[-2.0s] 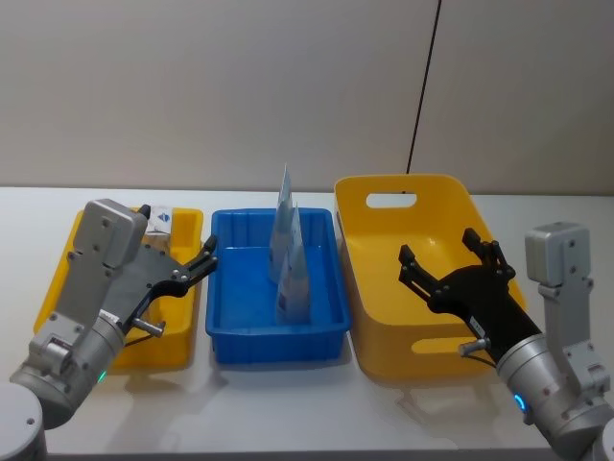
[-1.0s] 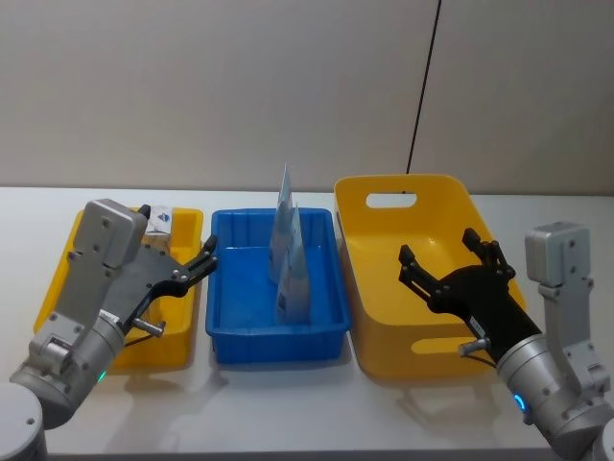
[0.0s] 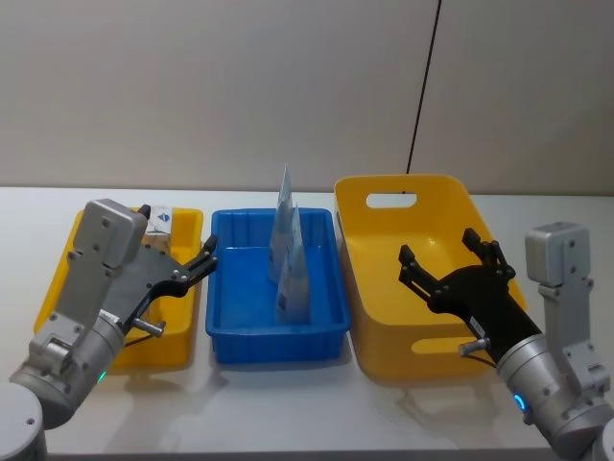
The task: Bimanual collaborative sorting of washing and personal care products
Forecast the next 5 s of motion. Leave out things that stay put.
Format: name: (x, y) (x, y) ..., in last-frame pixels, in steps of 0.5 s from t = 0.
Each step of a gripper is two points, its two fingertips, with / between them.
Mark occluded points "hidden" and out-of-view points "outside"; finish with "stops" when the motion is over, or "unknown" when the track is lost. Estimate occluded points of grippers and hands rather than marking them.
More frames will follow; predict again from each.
robot's left gripper: (149, 209)/(211, 240) (149, 209)/(211, 240) (149, 209)/(211, 240) (148, 209)/(211, 240) (143, 229)/(204, 257) (122, 255)/(184, 276) (108, 265)/(171, 283) (98, 276)/(160, 291) (97, 283)/(158, 295) (103, 289)/(163, 300) (104, 285)/(163, 296)

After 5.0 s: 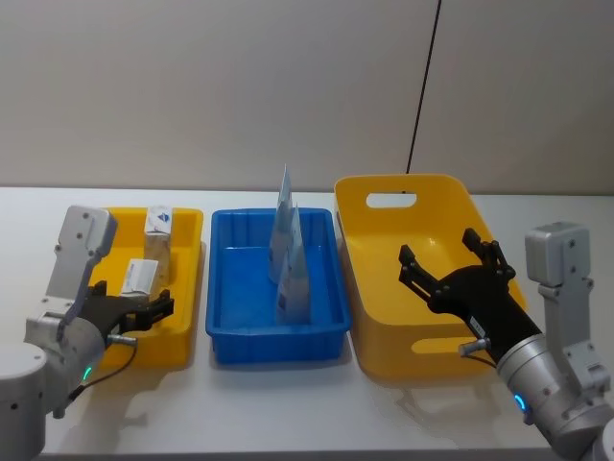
white tissue pack: (141, 294) (141, 294) (141, 294) (140, 294) (140, 293) (144, 289) (156, 280) (167, 271) (192, 285) (221, 311) (246, 345)
robot's left gripper: (104, 285)/(163, 296) (104, 282)/(162, 293) (108, 279)/(166, 291) (116, 277)/(160, 286) (127, 279)/(149, 284) (130, 276)/(151, 281) (139, 253)/(159, 262) (157, 244)/(176, 258) (189, 258)/(205, 277) (223, 284)/(235, 308) (252, 318)/(260, 345)

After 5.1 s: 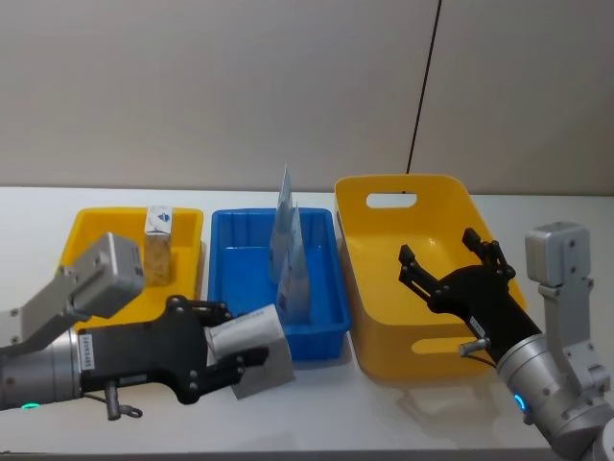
white tissue pack: (250, 352) (265, 381) (271, 394) (274, 397) stops
robot's left gripper: (257, 324)/(264, 352) (275, 353)/(279, 382) (281, 365)/(284, 394) (283, 368)/(286, 397) stops
robot's right gripper: (405, 248)/(467, 230) (405, 248)/(467, 230) (405, 248)/(467, 230) (405, 248)/(467, 230) (404, 248)/(466, 230) (392, 255)/(450, 229) (380, 280)/(429, 240) (379, 328)/(415, 269) (383, 404)/(400, 327) (376, 456)/(383, 369) (352, 444)/(364, 361)

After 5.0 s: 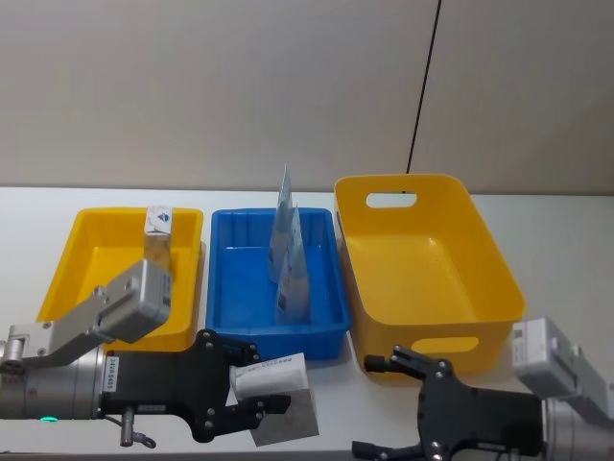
white tissue pack: (274, 399) (274, 399) (274, 399) (274, 399) (274, 399) (274, 403) (274, 408) (274, 409) (280, 410) (309, 394) (344, 352)
robot's left gripper: (284, 369)/(286, 399) (284, 369)/(286, 399) (284, 369)/(286, 399) (284, 369)/(286, 399) (284, 369)/(286, 399) (284, 370)/(286, 399) (284, 370)/(287, 399) (283, 354)/(290, 416) (279, 345)/(288, 424) (256, 314)/(272, 391) (234, 282)/(257, 353)
robot's right gripper: (352, 444)/(364, 361) (326, 433)/(342, 354) (305, 436)/(321, 358) (284, 443)/(300, 365) (272, 449)/(288, 371) (269, 439)/(281, 383) (271, 426)/(278, 397) (271, 426)/(277, 398) (276, 427)/(282, 399) (304, 412)/(312, 386) (338, 371)/(348, 349)

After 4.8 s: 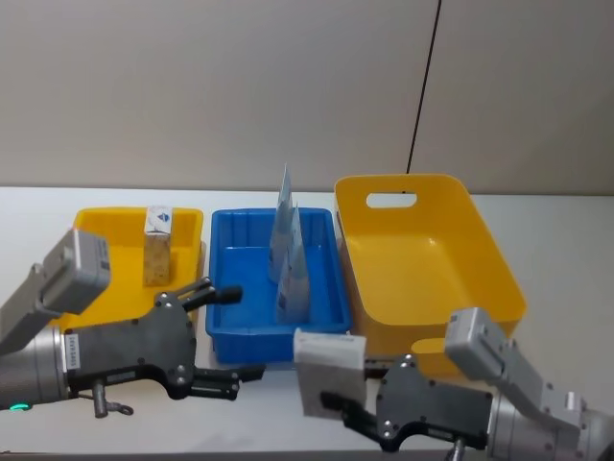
white tissue pack: (330, 374) (366, 320) (403, 255) (437, 199) (441, 187) (435, 191) (422, 205) (423, 220) (416, 237) (390, 266) (391, 265)
robot's left gripper: (241, 292)/(262, 365) (228, 274)/(253, 343) (224, 270)/(251, 337) stops
robot's right gripper: (325, 391)/(334, 367) (356, 334)/(369, 314) (390, 267)/(408, 252) (426, 208)/(447, 199) (431, 196)/(451, 190) (420, 206)/(440, 200) (410, 219)/(430, 213) (411, 235)/(431, 228) (409, 242)/(436, 233) (397, 248)/(450, 231) (394, 249)/(448, 231)

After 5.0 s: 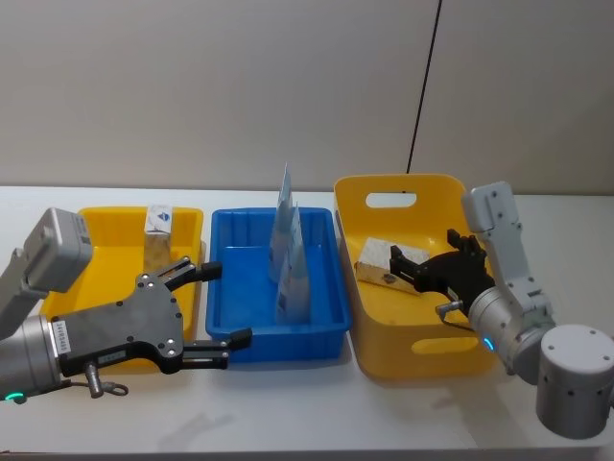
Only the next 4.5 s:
robot's right gripper: (394, 249)/(448, 231) (365, 255)/(419, 233) (336, 262)/(389, 235) (311, 266)/(364, 237) (288, 267)/(341, 236) (277, 266)/(329, 235) (268, 265)/(320, 234) (263, 260)/(314, 230) (268, 253)/(306, 231) (280, 246)/(295, 237)

